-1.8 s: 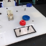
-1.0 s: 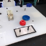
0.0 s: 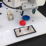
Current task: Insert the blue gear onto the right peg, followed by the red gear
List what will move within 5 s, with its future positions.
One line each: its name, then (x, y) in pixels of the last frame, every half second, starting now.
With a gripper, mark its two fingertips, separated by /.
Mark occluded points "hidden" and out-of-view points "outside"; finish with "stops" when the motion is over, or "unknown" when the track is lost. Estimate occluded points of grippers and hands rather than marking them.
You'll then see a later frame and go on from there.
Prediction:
blue gear: (26, 18) (26, 18) (26, 18) (28, 17) (29, 16) (30, 16) (30, 18) (30, 22) (30, 25) (29, 27) (29, 29)
gripper: (19, 16)/(31, 15) (19, 20)/(30, 19) (19, 21)/(29, 20) (21, 21)/(28, 20) (23, 17)/(31, 16) (24, 17)/(33, 16) (23, 21)/(33, 19) (23, 27)/(34, 25) (21, 30)/(32, 28) (21, 31)/(31, 30) (21, 33)/(31, 32)

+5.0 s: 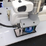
gripper: (21, 33)/(31, 32) (21, 34)/(31, 33) (20, 31)/(35, 29) (19, 23)/(35, 21) (17, 20)/(31, 18) (16, 21)/(29, 19) (14, 21)/(27, 20) (13, 22)/(27, 21) (13, 23)/(26, 22) (12, 25)/(26, 24) (12, 26)/(25, 25)

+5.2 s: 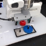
red gear: (23, 23) (24, 23) (24, 23) (25, 20) (27, 19) (29, 21) (30, 24) (29, 25) (29, 25) (29, 25) (29, 25)
gripper: (12, 26)/(25, 25) (14, 26)/(25, 25) (17, 25)/(23, 25) (19, 22)/(25, 21) (20, 21)/(27, 20) (22, 23)/(30, 22) (22, 27)/(30, 26) (22, 29)/(29, 28) (22, 27)/(30, 26) (22, 28)/(29, 27) (22, 28)/(29, 27)

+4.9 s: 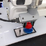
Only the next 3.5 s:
red gear: (29, 25) (29, 25) (29, 25) (29, 25) (29, 25) (29, 26) (29, 27) (29, 28)
gripper: (22, 28)/(29, 27) (22, 28)/(29, 27) (22, 29)/(29, 28) (22, 28)/(29, 27) (22, 27)/(29, 26) (22, 30)/(29, 29) (21, 32)/(29, 30) (21, 31)/(29, 30)

